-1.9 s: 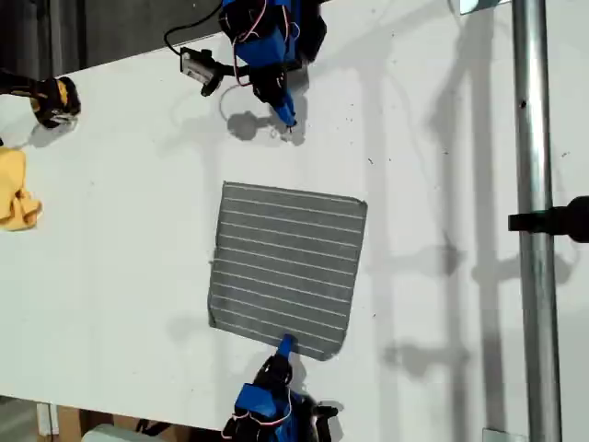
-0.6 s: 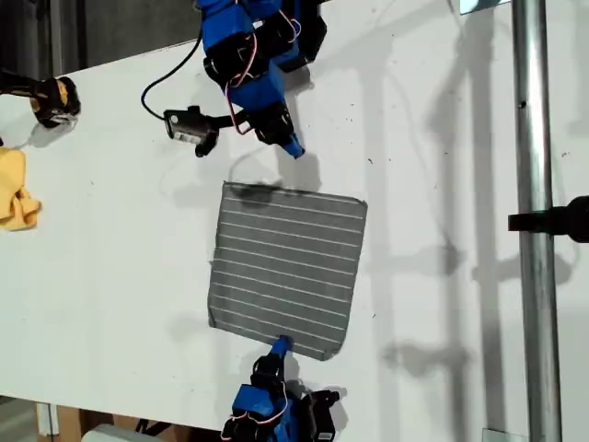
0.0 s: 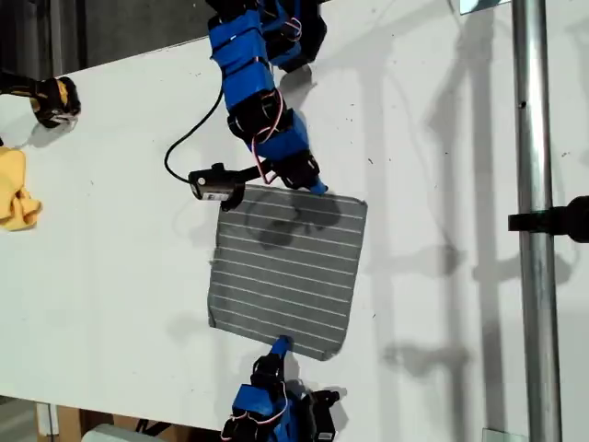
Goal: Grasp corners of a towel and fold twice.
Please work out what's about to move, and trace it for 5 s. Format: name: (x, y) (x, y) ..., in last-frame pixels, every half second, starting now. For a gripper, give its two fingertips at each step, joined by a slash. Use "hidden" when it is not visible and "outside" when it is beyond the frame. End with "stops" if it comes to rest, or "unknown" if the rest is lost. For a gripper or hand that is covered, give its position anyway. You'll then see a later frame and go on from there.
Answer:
robot's left gripper: (293, 340)/(292, 339) (293, 340)/(292, 339) (293, 340)/(292, 339) (293, 340)/(292, 339) (293, 340)/(292, 340) (293, 340)/(292, 340) (293, 340)/(292, 340) (284, 344)/(284, 344) (294, 339)/(294, 339) (307, 362)/(305, 360) (312, 362)/(300, 337)
robot's right gripper: (321, 190)/(321, 190) (328, 206)/(303, 223) (334, 203)/(308, 222) (344, 201)/(320, 218) (348, 202)/(326, 218) (349, 201)/(343, 205) (348, 202)/(348, 202) stops

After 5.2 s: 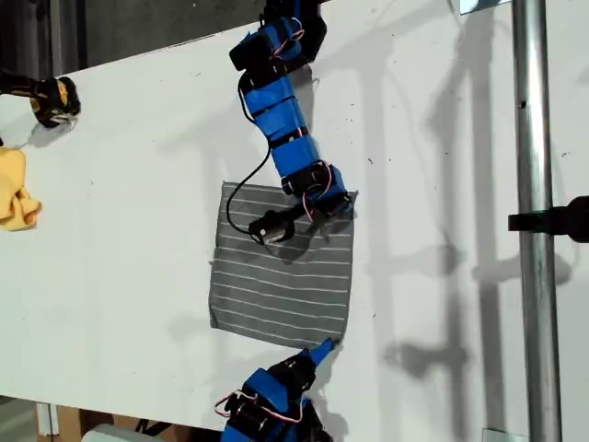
gray striped towel: (283, 264) (283, 264) (284, 264) (285, 264) (283, 263) (272, 263) (259, 262) (244, 261) (235, 260) (244, 260) (248, 260)
robot's left gripper: (314, 356)/(303, 334) (318, 353)/(307, 335) (323, 352)/(316, 341) (325, 347)/(324, 346) (328, 337)/(327, 335) (291, 329)/(290, 328) (251, 322)/(250, 321) (223, 319)/(222, 318) (219, 318)/(218, 317) (242, 325)/(241, 324) (255, 331)/(254, 330)
robot's right gripper: (347, 202)/(347, 202) (343, 205)/(343, 205) (342, 206)/(342, 206) (339, 208)/(339, 208) (342, 209)/(342, 209) (307, 213)/(307, 213) (250, 208)/(250, 208) (205, 200)/(205, 200) (207, 201)/(207, 201) (242, 195)/(242, 195) (266, 189)/(266, 189)

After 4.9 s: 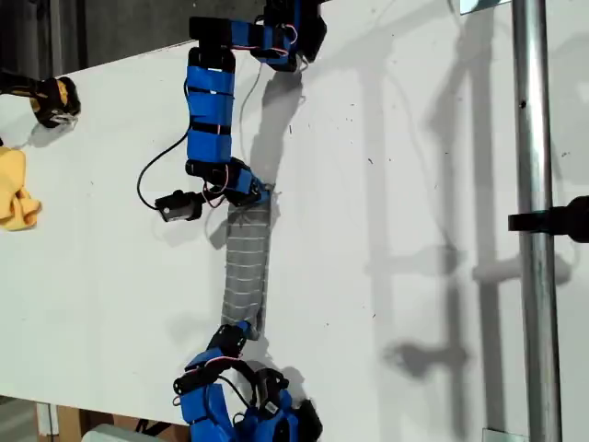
gray striped towel: (248, 261) (248, 260) (248, 260) (248, 261) (248, 261) (247, 262) (247, 264) (248, 256) (251, 229) (254, 205) (258, 193)
robot's left gripper: (251, 328)/(250, 328) (257, 332)/(256, 331) (243, 342)/(226, 332) (250, 337)/(237, 335) (276, 321)/(267, 318) (281, 321)/(273, 318) (285, 324)/(281, 323) stops
robot's right gripper: (262, 191)/(262, 191) (267, 186)/(266, 187) (245, 176)/(226, 184) (242, 135)/(218, 139) (273, 112)/(251, 113) (261, 144)/(238, 143) (257, 179)/(235, 179) (254, 196)/(238, 196) (253, 193)/(252, 193) (253, 129)/(252, 129) (260, 122)/(259, 122)

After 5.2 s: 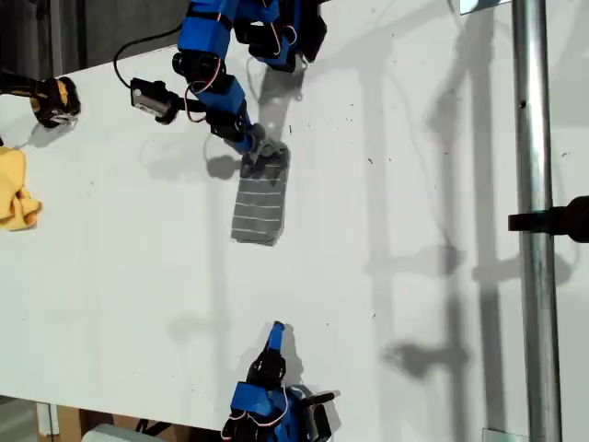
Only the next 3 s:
gray striped towel: (260, 189) (258, 200) (257, 211) (256, 213) stops
robot's left gripper: (286, 326)/(284, 325) (286, 326)/(284, 325) (286, 326)/(284, 325) (286, 326)/(284, 325) (286, 326)/(284, 325) (289, 325)/(288, 324) (298, 338)/(293, 336)
robot's right gripper: (251, 143)/(249, 143) (241, 190)/(240, 190) (258, 221)/(257, 221) (252, 234)/(236, 237) (199, 226)/(165, 228) (234, 144)/(233, 144) (279, 118)/(279, 118)

